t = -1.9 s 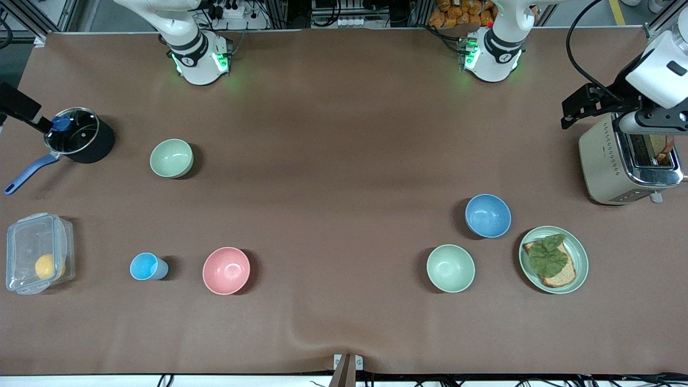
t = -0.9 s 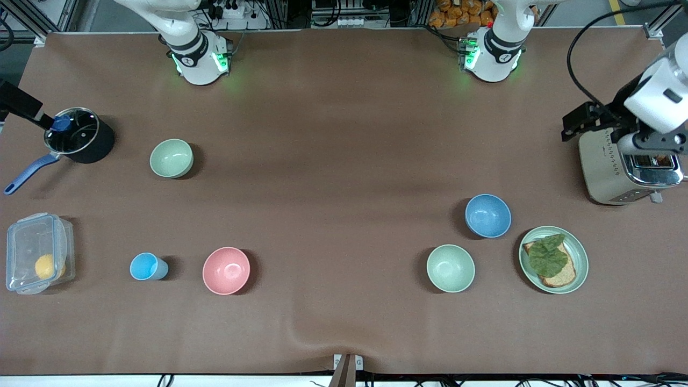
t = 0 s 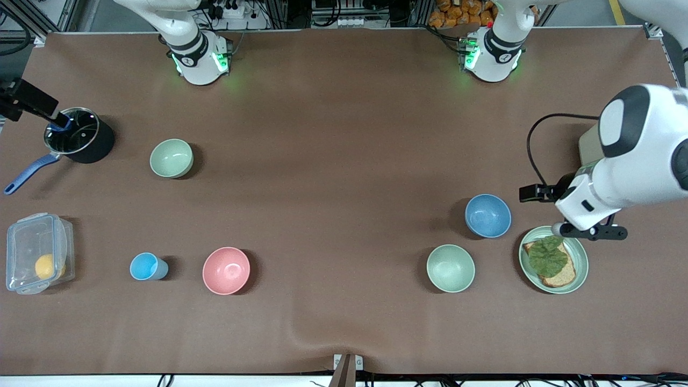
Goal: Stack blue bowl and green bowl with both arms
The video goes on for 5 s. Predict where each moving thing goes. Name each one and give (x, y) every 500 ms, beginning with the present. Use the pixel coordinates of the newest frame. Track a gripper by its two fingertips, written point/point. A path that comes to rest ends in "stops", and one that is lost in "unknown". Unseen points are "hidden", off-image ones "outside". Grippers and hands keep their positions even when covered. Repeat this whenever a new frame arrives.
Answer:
blue bowl: (488, 216) (488, 216) (488, 216) (488, 216) (488, 216) (488, 216) (488, 216) (489, 215) (484, 207) (476, 193) (469, 179)
robot's left gripper: (523, 199)/(559, 201) (506, 212)/(542, 215) (503, 211)/(537, 214) (501, 209)/(533, 210) (502, 218)/(531, 217) (494, 224)/(521, 222) (492, 219)/(515, 217) (503, 219)/(505, 219) (514, 193)/(516, 193) (504, 181)/(506, 180) (489, 178)/(491, 178)
robot's right gripper: (21, 117)/(65, 124) (27, 118)/(70, 124) (53, 137)/(93, 144) (75, 164)/(113, 171) (90, 165)/(126, 170) (101, 172)/(134, 177) (109, 167)/(140, 169) (123, 165)/(150, 167) (130, 166)/(156, 165) (146, 165)/(158, 164) (153, 160)/(154, 160)

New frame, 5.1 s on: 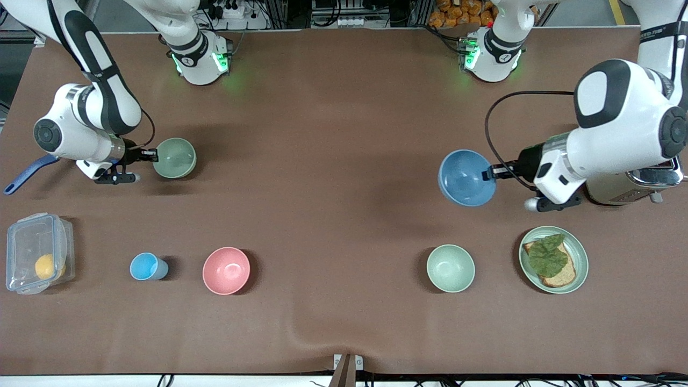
green bowl: (174, 158) (197, 157) (253, 155) (299, 158) (333, 164) (346, 168) (350, 170) stops
blue bowl: (468, 177) (434, 165) (425, 162) (426, 164) (427, 166) (427, 170) (428, 176) (427, 179) (422, 177) (416, 175) (400, 167)
robot's left gripper: (483, 177)/(485, 176) (450, 165)/(451, 165) (443, 163)/(445, 163) (444, 164)/(446, 164) (446, 165)/(448, 165) (444, 168)/(446, 168) (447, 176)/(449, 176) (445, 177)/(447, 176) (445, 178)/(447, 178) (438, 175)/(439, 174) (417, 166)/(419, 166)
robot's right gripper: (154, 159)/(155, 159) (174, 155)/(175, 155) (233, 149)/(234, 149) (278, 151)/(279, 151) (318, 151)/(319, 152) (332, 155)/(333, 156) (336, 157)/(337, 157) (337, 155)/(342, 161) (326, 146)/(339, 169) (308, 162)/(320, 187) (314, 164)/(322, 189)

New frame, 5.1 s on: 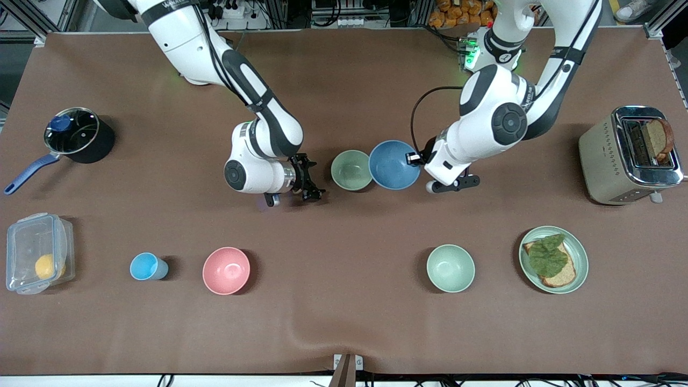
blue bowl: (394, 164) (376, 156) (360, 154) (357, 158) (356, 163) (354, 166) stops
robot's left gripper: (412, 163)/(414, 163) (395, 154)/(397, 153) (376, 152)/(378, 151) (376, 158)/(378, 157) (373, 156)/(375, 156) (371, 162)/(373, 162) (370, 167)/(371, 167) (356, 171)/(376, 167) (384, 193)/(415, 183) (439, 210)/(473, 201) (490, 196)/(526, 190)
robot's right gripper: (315, 165)/(323, 190) (319, 167)/(326, 193) (324, 167)/(331, 192) (324, 167)/(331, 192) (324, 167)/(331, 192) (325, 166)/(332, 191) (325, 166)/(332, 191) (325, 165)/(332, 190) (322, 164)/(330, 188) (270, 150)/(286, 175) (209, 139)/(232, 162)

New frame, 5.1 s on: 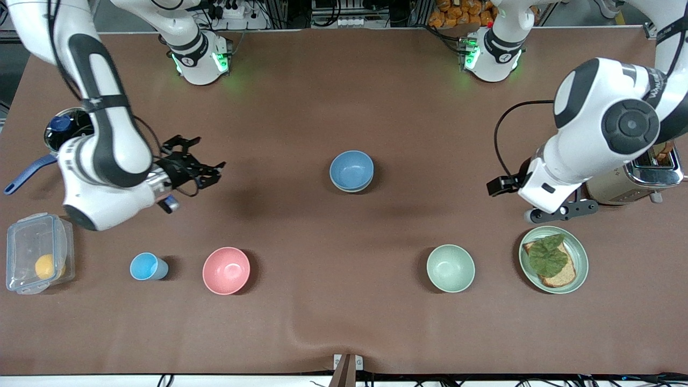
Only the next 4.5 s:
robot's left gripper: (494, 192)/(530, 186) (523, 173)/(557, 164) (518, 152)/(552, 143) (523, 148)/(559, 139) (541, 139)/(579, 130) (561, 134)/(604, 129) (583, 134)/(628, 132) (573, 129)/(619, 130) stops
robot's right gripper: (200, 140)/(223, 162) (151, 144)/(179, 160) (113, 143)/(145, 160) (78, 145)/(113, 158) (54, 143)/(96, 152) (33, 133)/(79, 139) (23, 132)/(72, 133) stops

